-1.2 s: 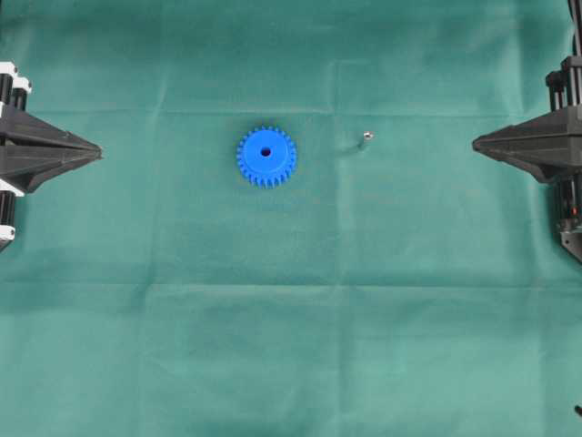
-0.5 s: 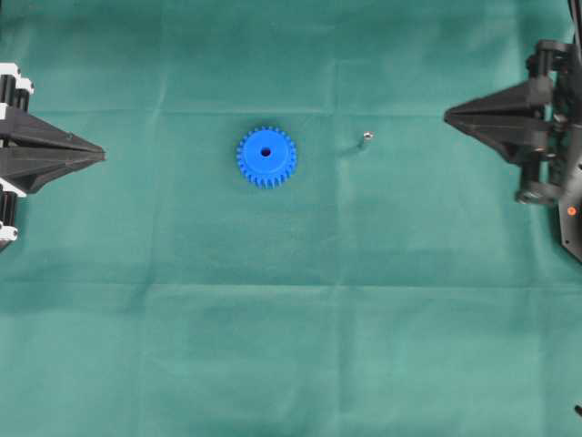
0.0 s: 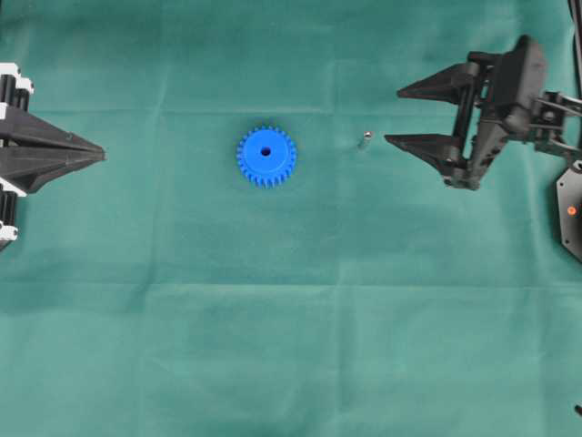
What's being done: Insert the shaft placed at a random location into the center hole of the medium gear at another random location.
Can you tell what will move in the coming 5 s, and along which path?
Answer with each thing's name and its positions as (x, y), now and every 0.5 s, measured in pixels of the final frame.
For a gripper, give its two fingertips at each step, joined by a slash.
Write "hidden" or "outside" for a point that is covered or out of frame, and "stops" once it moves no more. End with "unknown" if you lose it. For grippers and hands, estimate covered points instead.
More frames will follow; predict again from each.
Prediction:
small metal shaft: (366, 140) (366, 140) (365, 140) (365, 139) (367, 136) (369, 126) (353, 126) (304, 131) (268, 134) (264, 136) (261, 139)
right gripper: (397, 93)/(385, 137) (383, 106)/(370, 147) (370, 117)/(362, 143) (361, 125)/(358, 136) (363, 122)/(360, 133) (367, 112)/(363, 123) (350, 111)/(347, 123) (298, 116)/(295, 128) (260, 120)/(258, 133) (257, 122)/(255, 135) (253, 126)/(251, 138)

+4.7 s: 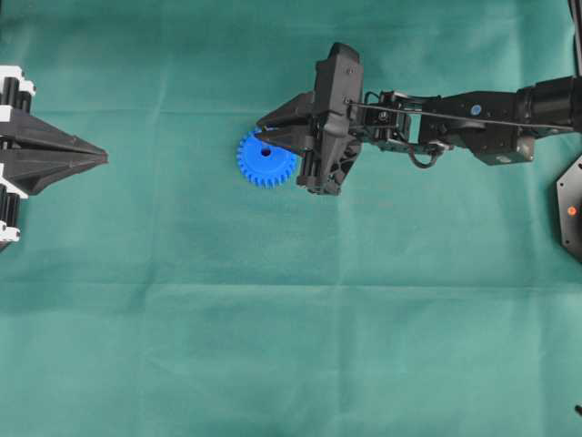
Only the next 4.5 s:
small metal shaft: (264, 137) (260, 140) (262, 135) (262, 133) (262, 141) (263, 147) (264, 150) stops
right gripper: (256, 123)/(255, 136) (252, 126)/(249, 139) (253, 121)/(251, 134) (254, 119)/(252, 132) (254, 128)/(251, 140) (255, 134)/(252, 147) (257, 138)/(253, 151) (258, 140)/(254, 152) (258, 135)/(253, 156) (257, 124)/(249, 165)

